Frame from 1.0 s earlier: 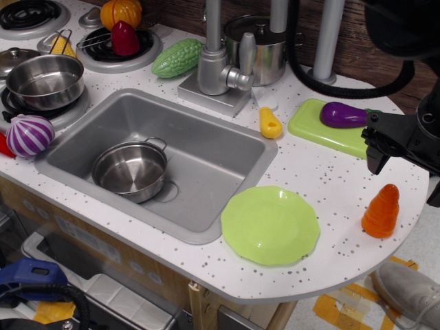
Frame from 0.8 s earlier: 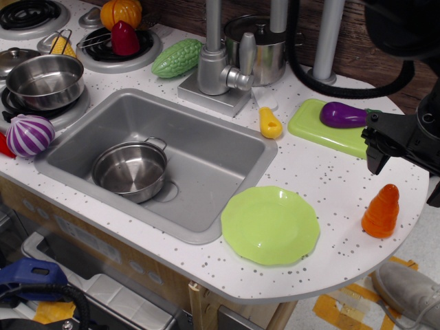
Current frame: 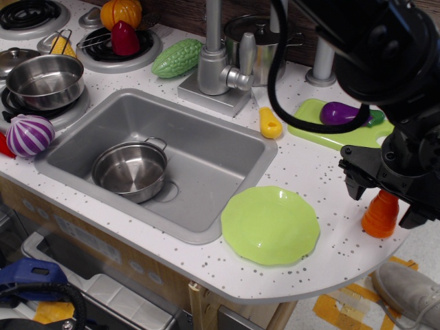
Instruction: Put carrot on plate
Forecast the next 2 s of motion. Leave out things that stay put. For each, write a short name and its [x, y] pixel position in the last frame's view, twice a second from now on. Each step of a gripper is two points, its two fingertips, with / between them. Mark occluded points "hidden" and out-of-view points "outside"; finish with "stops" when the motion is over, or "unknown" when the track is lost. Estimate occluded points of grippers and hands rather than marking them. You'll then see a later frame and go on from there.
orange toy carrot: [381, 213] [369, 202] [353, 185] [308, 192] [276, 209]
black robot gripper: [355, 199]/[405, 226] [354, 192]/[387, 213] [340, 175]/[370, 197] [293, 181]/[323, 204] [261, 199]/[290, 220]

